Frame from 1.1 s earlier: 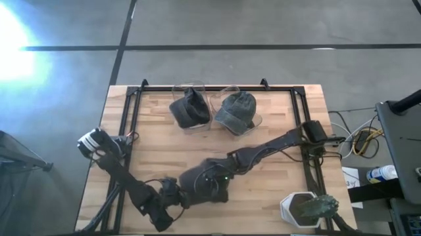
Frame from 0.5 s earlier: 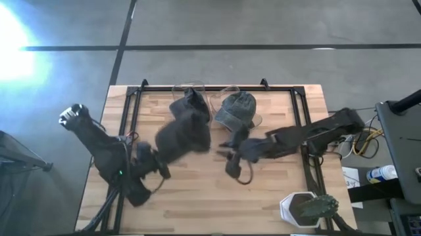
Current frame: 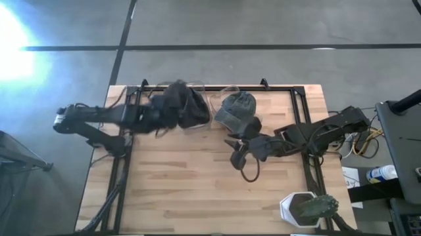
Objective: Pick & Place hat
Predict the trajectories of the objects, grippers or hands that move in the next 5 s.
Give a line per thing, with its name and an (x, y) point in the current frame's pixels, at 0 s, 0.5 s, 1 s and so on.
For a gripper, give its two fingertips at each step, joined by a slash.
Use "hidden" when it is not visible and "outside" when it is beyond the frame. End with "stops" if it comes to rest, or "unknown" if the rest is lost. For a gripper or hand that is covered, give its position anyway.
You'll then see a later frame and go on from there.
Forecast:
black baseball cap: (170, 104) (191, 102) (190, 107) stops
robot's left gripper: (176, 106)/(177, 106) (190, 99)/(190, 99) (194, 107)/(195, 107) (182, 104)/(185, 104) (172, 110)/(175, 112) (167, 125)/(165, 129) (166, 146)/(160, 150) (155, 154)/(149, 158) (153, 155)/(147, 159) (129, 154)/(120, 154) (134, 154)/(129, 161)
robot's right gripper: (226, 140)/(229, 136) (223, 148)/(226, 143) (223, 148)/(226, 144) (222, 150)/(225, 146) (231, 138)/(233, 133) (263, 122)/(263, 117) (268, 132)/(269, 128) (270, 140)/(271, 136) (268, 147)/(269, 144) (268, 146)/(269, 142) (268, 144)/(269, 140)

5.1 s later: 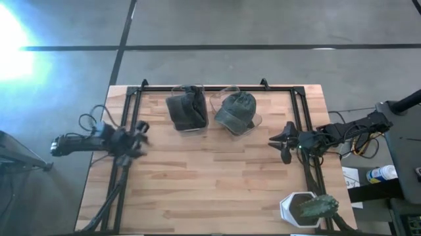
robot's left gripper: (148, 149)/(144, 156) (165, 131)/(165, 137) stops

